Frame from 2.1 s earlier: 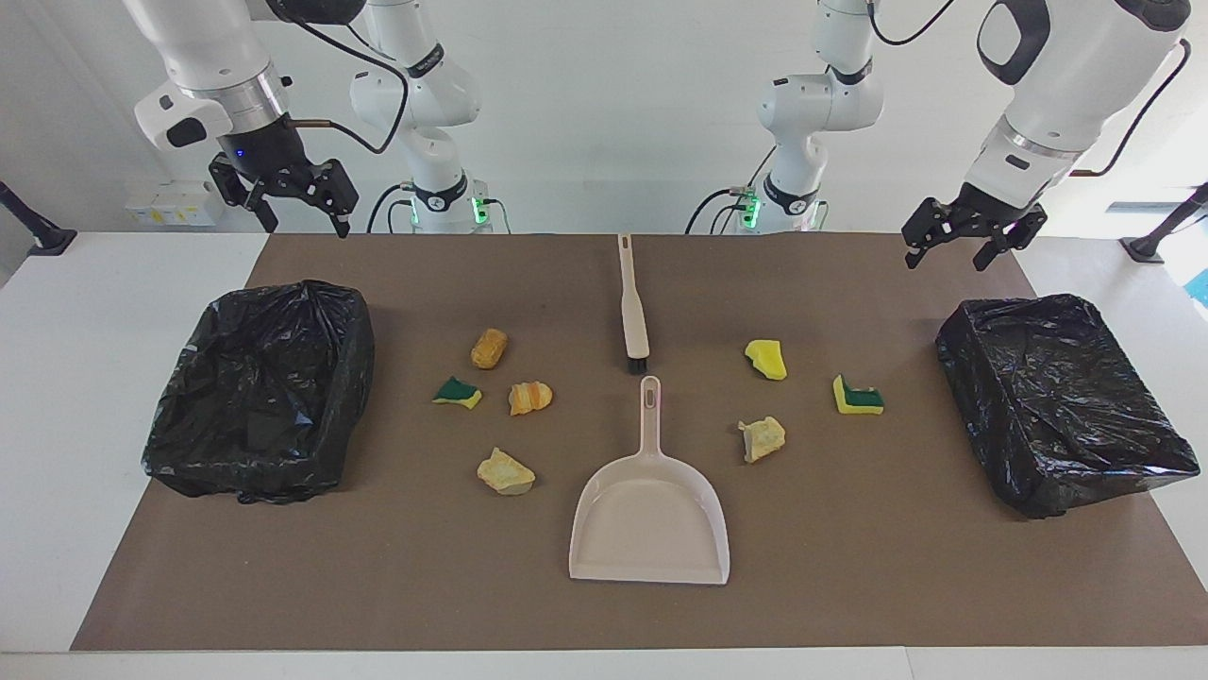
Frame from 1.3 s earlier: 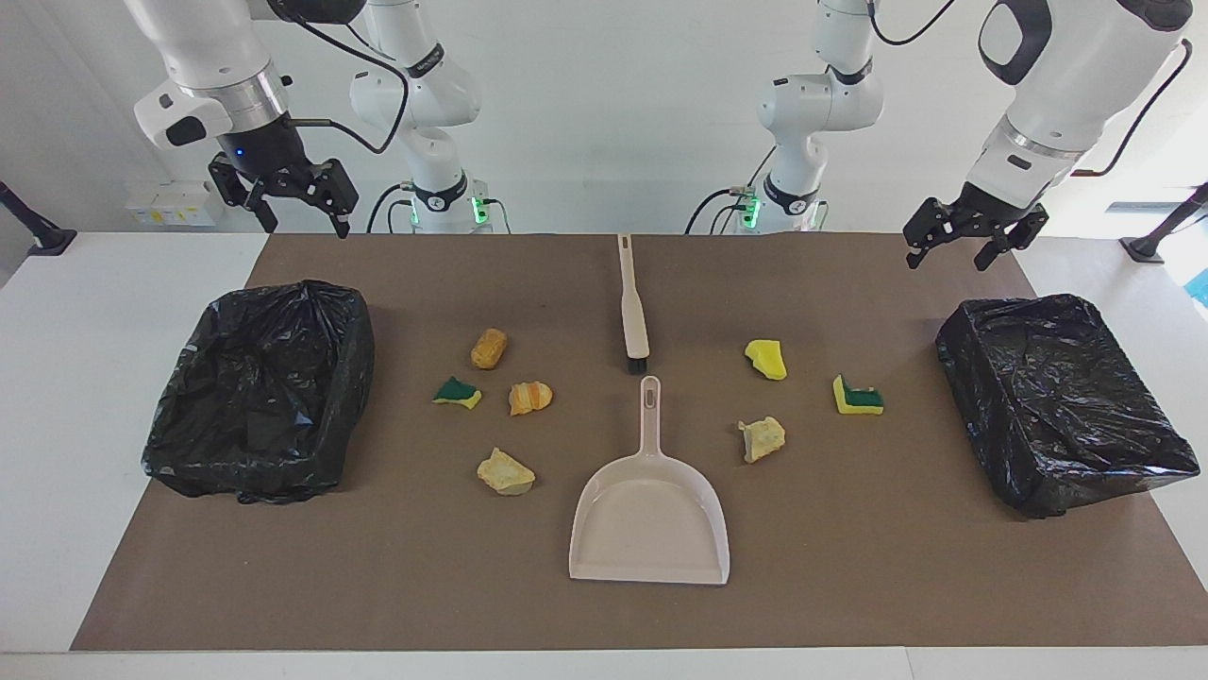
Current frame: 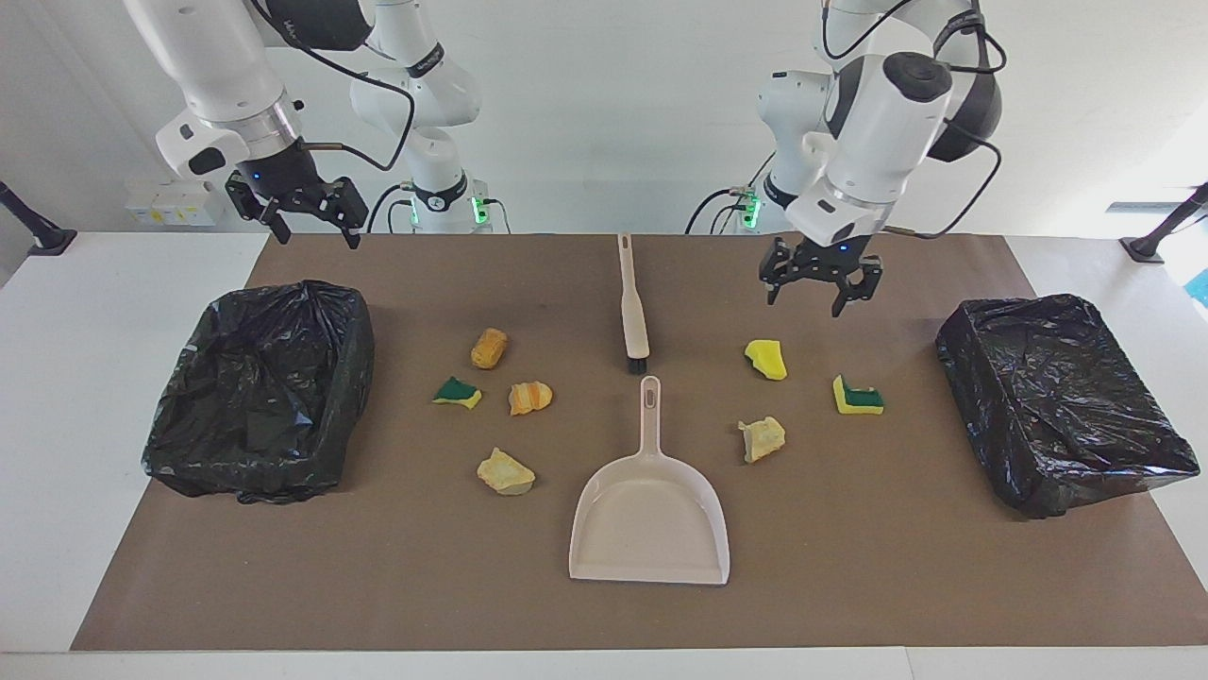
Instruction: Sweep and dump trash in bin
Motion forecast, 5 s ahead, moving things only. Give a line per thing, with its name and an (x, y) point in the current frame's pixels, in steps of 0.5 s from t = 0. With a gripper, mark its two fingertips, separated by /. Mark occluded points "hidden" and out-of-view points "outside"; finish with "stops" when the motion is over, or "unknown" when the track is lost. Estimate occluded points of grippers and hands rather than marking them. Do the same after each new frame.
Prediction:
beige hand brush: (632, 310) (632, 310) (632, 310) (632, 310) (634, 315) (719, 325) (818, 366) (904, 396) (916, 408) stops
robot's left gripper: (775, 301)/(834, 312) (673, 304)/(725, 313) (607, 274)/(652, 283) (602, 265)/(640, 271) (625, 274)/(638, 275) (697, 278)/(711, 276) (794, 314)/(809, 312) (887, 343)/(903, 342) (889, 352)/(905, 351) stops
robot's right gripper: (288, 239)/(352, 244) (346, 277)/(407, 279) (412, 310)/(471, 312) (448, 337)/(506, 339) (487, 348)/(546, 349) (548, 361)/(606, 362) (604, 391)/(660, 389) (629, 403)/(682, 399) (630, 404)/(683, 400) (622, 417)/(672, 414) (639, 424)/(659, 423)

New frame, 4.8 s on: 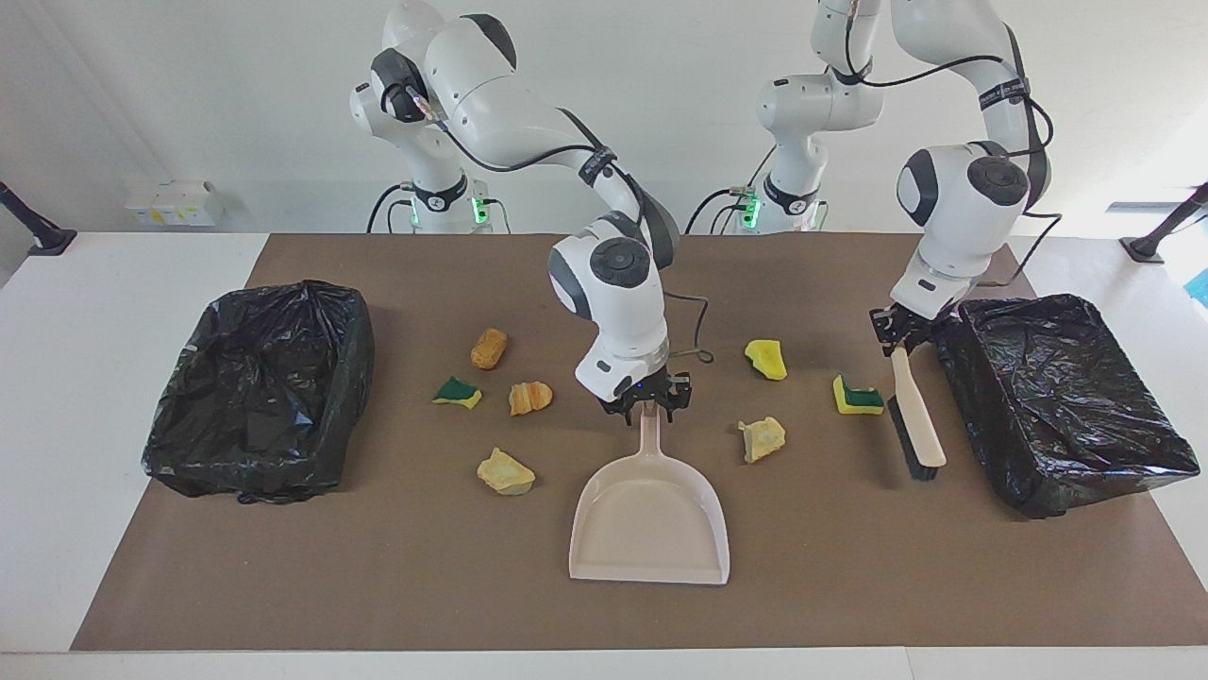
beige dustpan: (649, 504) (658, 501) (670, 476) (656, 402) (618, 358) (610, 349) stops
beige hand brush: (913, 410) (913, 410) (918, 410) (930, 406) (876, 398) (822, 394) (775, 390) (762, 400) (761, 423) (748, 382) (775, 361)
yellow sponge piece: (764, 357) (764, 357) (764, 357) (764, 357) (764, 357) (756, 351) (746, 344) (736, 340) (736, 338) (733, 330) (732, 327)
green and yellow sponge block: (857, 397) (857, 397) (857, 397) (857, 397) (840, 393) (792, 387) (746, 380) (727, 374) (726, 371) (721, 360) (719, 359)
ragged pale yellow chunk: (762, 438) (762, 438) (762, 438) (762, 438) (762, 438) (752, 438) (736, 437) (710, 434) (708, 428) (695, 402) (690, 392)
robot's left gripper: (888, 353)/(903, 353) (888, 354)/(903, 353) (893, 354)/(908, 354) (915, 350)/(930, 351) (870, 348)/(884, 350) (817, 347)/(831, 349) (767, 341)/(781, 344) (791, 357)/(805, 363) (781, 379)/(793, 388) (774, 332)/(784, 343) (806, 313)/(820, 319)
robot's right gripper: (630, 422)/(667, 419) (637, 427)/(656, 426) (633, 384)/(652, 379) (580, 333)/(594, 322) (542, 325)/(549, 309) (536, 326)/(537, 311) (542, 320)/(547, 305) stops

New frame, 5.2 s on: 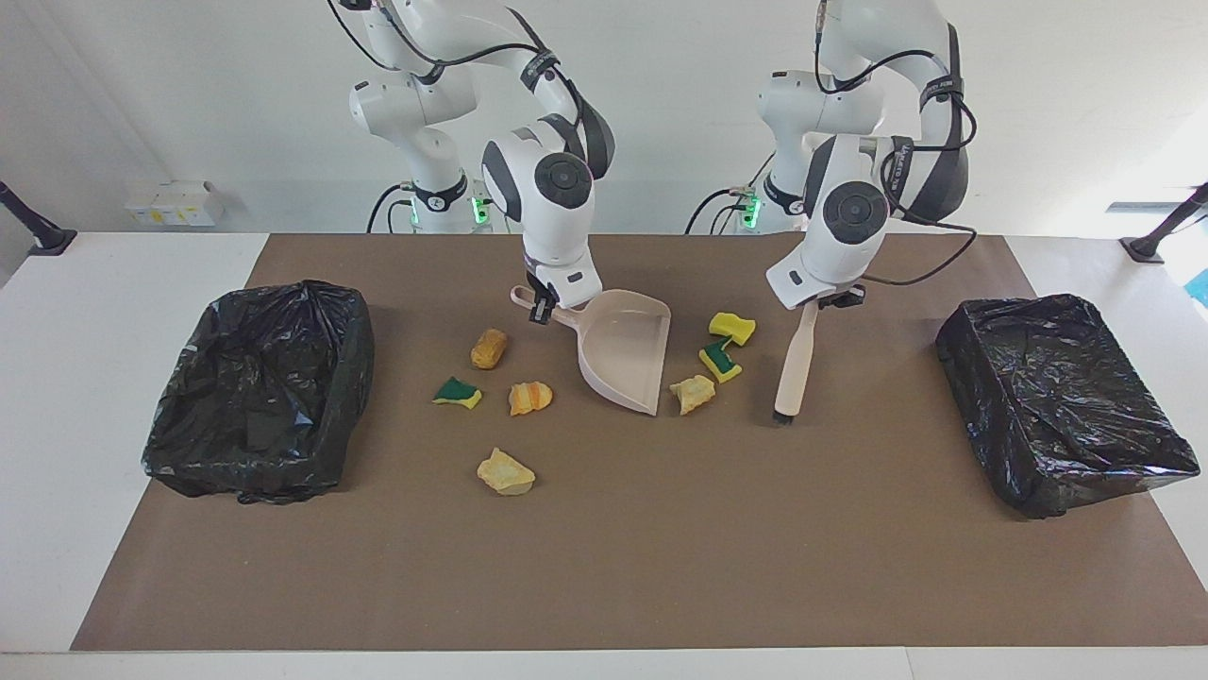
beige dustpan: (613, 344) (612, 342) (613, 342) (614, 344) (611, 343) (612, 336) (613, 335) (602, 337) (592, 340) (578, 340) (524, 341)
beige hand brush: (797, 359) (786, 339) (737, 344) (690, 328) (660, 307) (727, 290) (724, 286) (714, 302) (705, 317) (705, 314) (676, 294)
yellow sponge piece: (732, 327) (732, 327) (724, 324) (711, 320) (700, 319) (700, 319) (698, 320) (663, 331) (630, 342) (614, 344) (554, 345)
green and yellow sponge block: (719, 361) (719, 361) (700, 355) (658, 340) (615, 325) (612, 317) (613, 317) (604, 319) (596, 321) (584, 320) (531, 316)
ragged pale yellow chunk: (691, 393) (694, 396) (686, 395) (657, 384) (623, 368) (624, 362) (628, 361) (615, 365) (603, 368) (587, 368) (519, 368)
robot's left gripper: (804, 302)/(819, 305) (767, 286)/(781, 283) (735, 301)/(749, 302) (675, 278)/(688, 282) (656, 259)/(670, 261) (691, 248)/(702, 242) (687, 249)/(699, 245) (649, 258)/(662, 258) (683, 275)/(695, 274) (681, 269)/(694, 268) (651, 253)/(664, 251)
robot's right gripper: (543, 320)/(548, 306) (543, 320)/(547, 305) (543, 329)/(546, 314) (544, 332)/(547, 317) (541, 331)/(544, 316) (541, 329)/(542, 315) (541, 332)/(543, 317) (541, 332)/(542, 317) (519, 330)/(522, 315) (504, 327)/(508, 312) (435, 310)/(443, 295)

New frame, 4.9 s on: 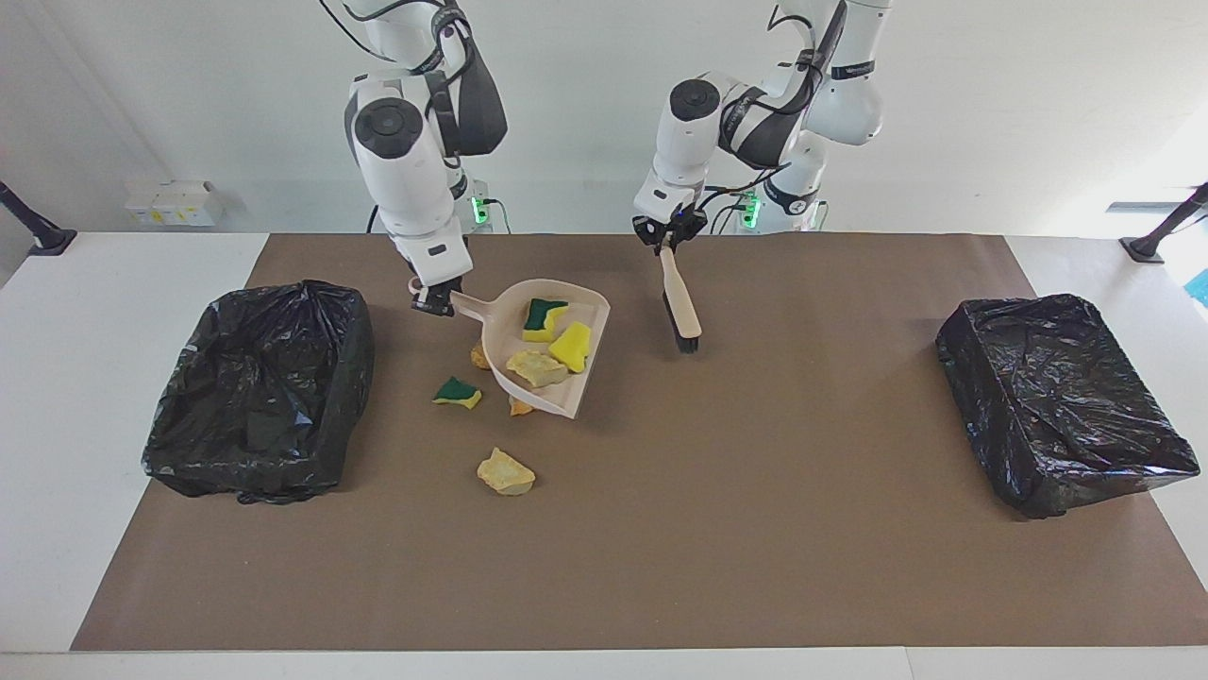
beige dustpan: (540, 342) (388, 333) (255, 323) (173, 334) (163, 341) (150, 336) (137, 332) (183, 346) (302, 375) (447, 409) (598, 435)
yellow sponge piece: (570, 346) (414, 339) (280, 331) (223, 340) (245, 348) (240, 353) (233, 360) stops
green and yellow sponge block: (546, 317) (402, 308) (274, 299) (210, 315) (213, 324) (218, 321) (242, 335) (266, 353) stops
ragged pale yellow chunk: (536, 368) (373, 361) (239, 350) (189, 360) (251, 395) (245, 412) (238, 420) stops
robot's left gripper: (654, 254)/(667, 253) (638, 253)/(650, 252) (636, 256)/(651, 255) (635, 269)/(677, 262) (697, 298)/(745, 296) (797, 320)/(851, 325) (862, 298)/(921, 306) (893, 272)/(956, 278) (899, 264)/(962, 268) stops
robot's right gripper: (446, 313)/(454, 298) (299, 298)/(311, 282) (145, 276)/(161, 261) (63, 283)/(79, 268) (55, 299)/(66, 282) (45, 291)/(55, 273) (31, 278)/(40, 259) (59, 253)/(78, 238) (229, 277)/(254, 271) (430, 311)/(451, 310) (597, 351)/(616, 351)

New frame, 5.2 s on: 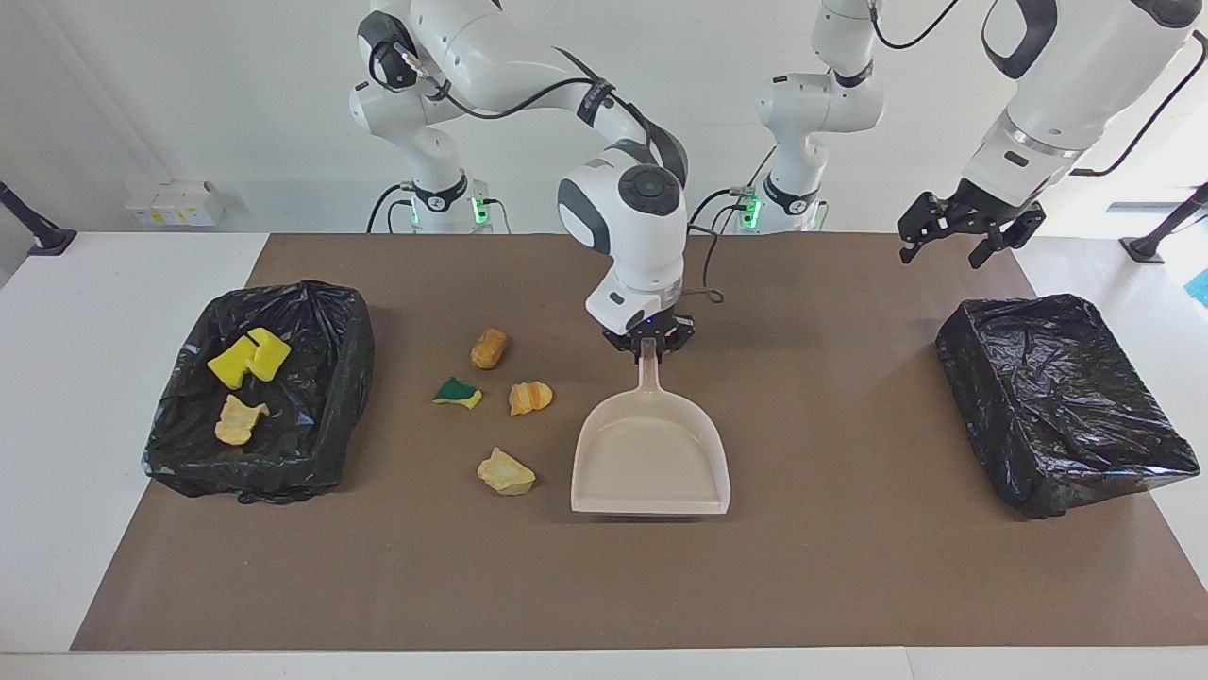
beige dustpan: (649, 442) (668, 455) (668, 455) (668, 455) (668, 455) (668, 455) (668, 454) (663, 456) (667, 468) stops
beige hand brush: hidden hidden hidden (657, 293) (657, 293) (657, 293) (646, 287) (610, 277) (520, 304) (462, 355) (456, 378)
robot's left gripper: (907, 258)/(972, 261) (909, 256)/(973, 260) (881, 257)/(946, 263) (817, 320)/(880, 331) (712, 381)/(770, 392) (652, 381)/(704, 389) (641, 373)/(688, 379) (647, 372)/(665, 374) (676, 383)/(687, 384) (679, 381)/(696, 383) (673, 376)/(697, 379)
robot's right gripper: (637, 361)/(656, 361) (654, 375)/(672, 375) (637, 351)/(691, 347) (629, 276)/(677, 268) (621, 269)/(662, 261) (630, 264)/(661, 257) (643, 259)/(655, 258) (602, 238)/(615, 237) (519, 254)/(533, 253) (438, 309)/(453, 310) (445, 333)/(459, 333)

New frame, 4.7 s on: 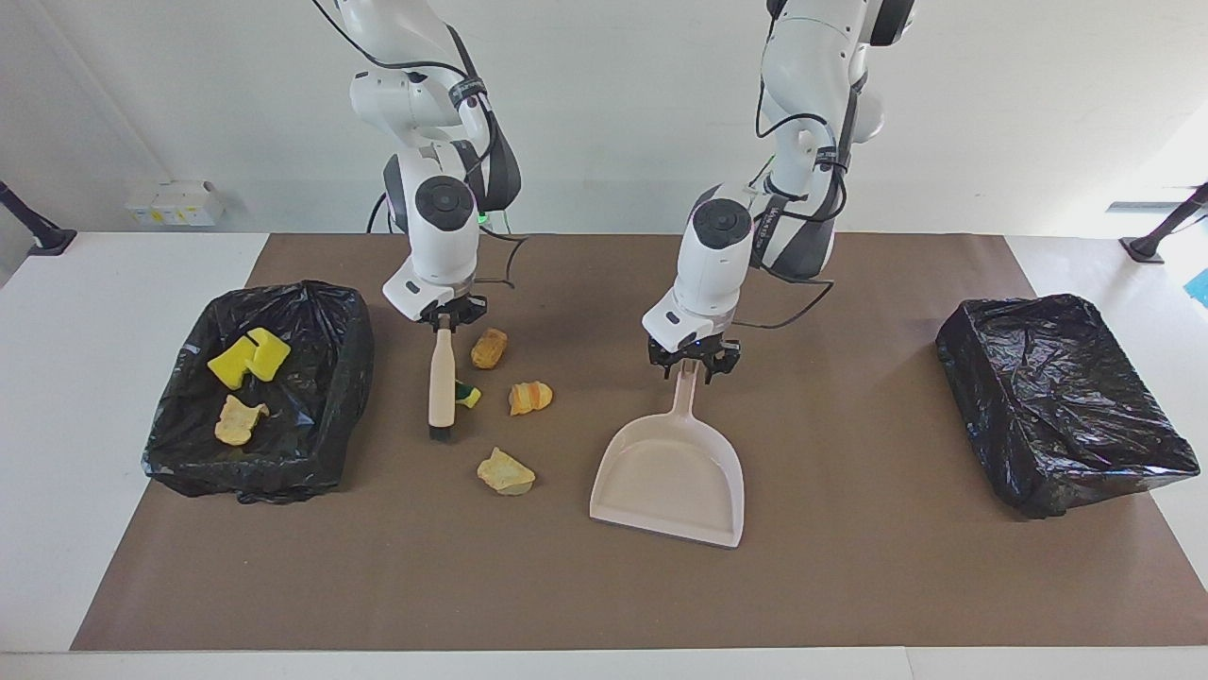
beige dustpan: (670, 468) (672, 466) (668, 458) (685, 415) (683, 388) (668, 381) (651, 371) (644, 368) (643, 376) (643, 384) (644, 386)
beige hand brush: (442, 378) (467, 377) (494, 371) (467, 335) (468, 327) (516, 336) (571, 331) (594, 324) (548, 343) (475, 402) (473, 439)
brown nugget: (489, 348) (492, 347) (506, 342) (505, 342) (509, 342) (548, 355) (600, 369) (621, 373) (627, 382) (633, 390) (638, 391)
green and yellow sponge wedge: (457, 393) (470, 391) (517, 388) (484, 355) (476, 340) (523, 349) (585, 351) (610, 352) (610, 360) (609, 368) (612, 371)
small orange croissant: (530, 397) (532, 397) (553, 406) (553, 406) (553, 406) (554, 407) (567, 412) (574, 414) stops
robot's left gripper: (668, 377)/(703, 381) (677, 376)/(694, 379) (707, 368)/(724, 375) (773, 343)/(786, 356) (770, 344)/(776, 359) (756, 349)/(761, 363) (733, 343)/(737, 357) stops
robot's right gripper: (437, 329)/(451, 329) (469, 328)/(482, 328) (492, 322)/(506, 322) (452, 279)/(466, 280) (467, 274)/(480, 274) (511, 295)/(524, 295) (575, 291)/(587, 290) (608, 280)/(620, 279) (535, 287)/(549, 286) (433, 363)/(447, 359) (428, 415)/(441, 409)

